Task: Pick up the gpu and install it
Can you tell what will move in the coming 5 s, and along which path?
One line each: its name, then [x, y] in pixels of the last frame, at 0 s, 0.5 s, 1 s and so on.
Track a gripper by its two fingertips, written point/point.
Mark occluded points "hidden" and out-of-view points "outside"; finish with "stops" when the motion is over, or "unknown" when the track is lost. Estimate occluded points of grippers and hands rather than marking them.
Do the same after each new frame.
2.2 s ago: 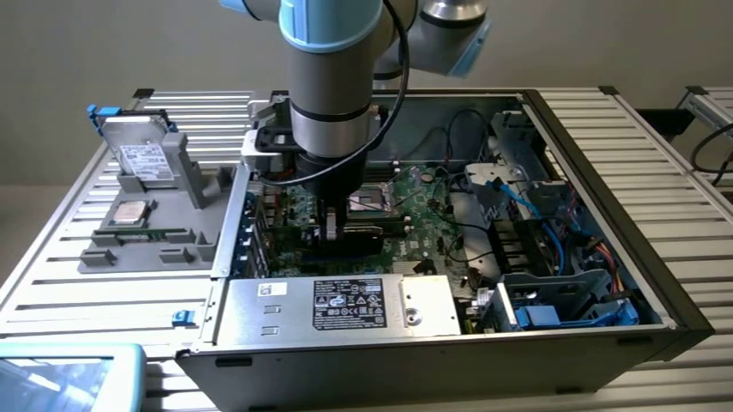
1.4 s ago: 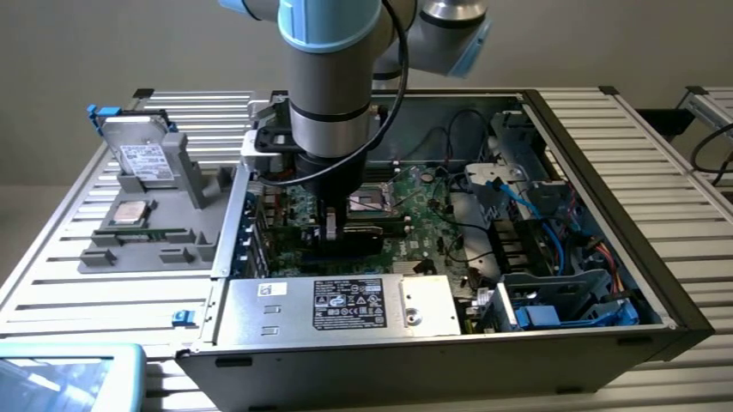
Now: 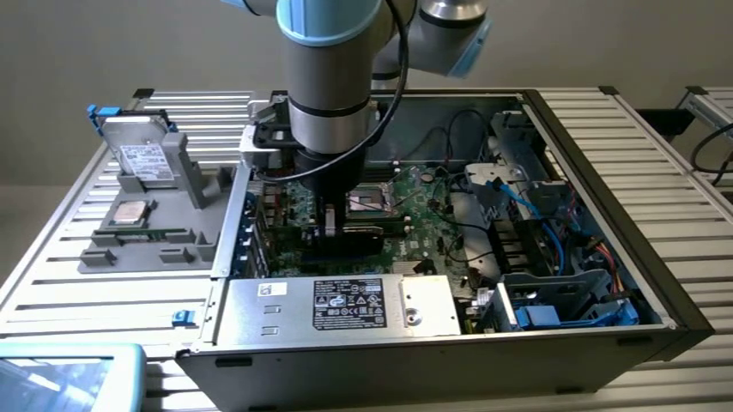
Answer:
gripper: [332, 231]/[332, 250] [332, 220]/[331, 240] [331, 210]/[331, 230] [331, 206]/[331, 226] [331, 206]/[331, 226] [331, 208]/[331, 225] [331, 215]/[331, 218] [328, 217]/[328, 218] [324, 218]/[324, 219] stops

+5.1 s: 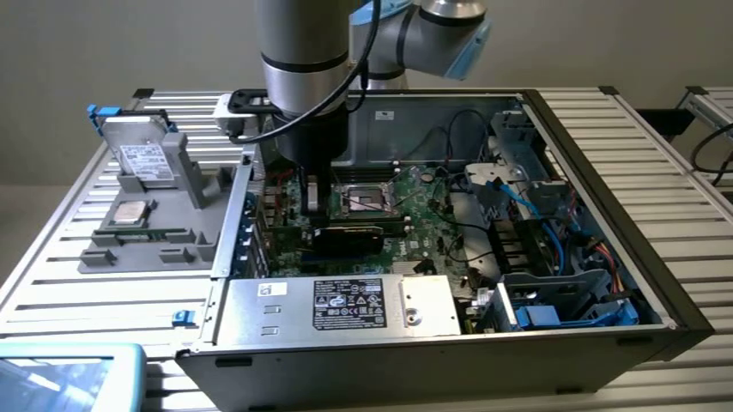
gripper: [320, 222]/[320, 223] [320, 223]/[320, 224] [319, 224]/[319, 225] [319, 225]/[319, 226] [319, 226]/[319, 227] [318, 226]/[318, 228] [318, 226]/[318, 227] [318, 225]/[318, 226] [320, 216]/[320, 217] [333, 216]/[333, 217] [335, 221]/[335, 222]

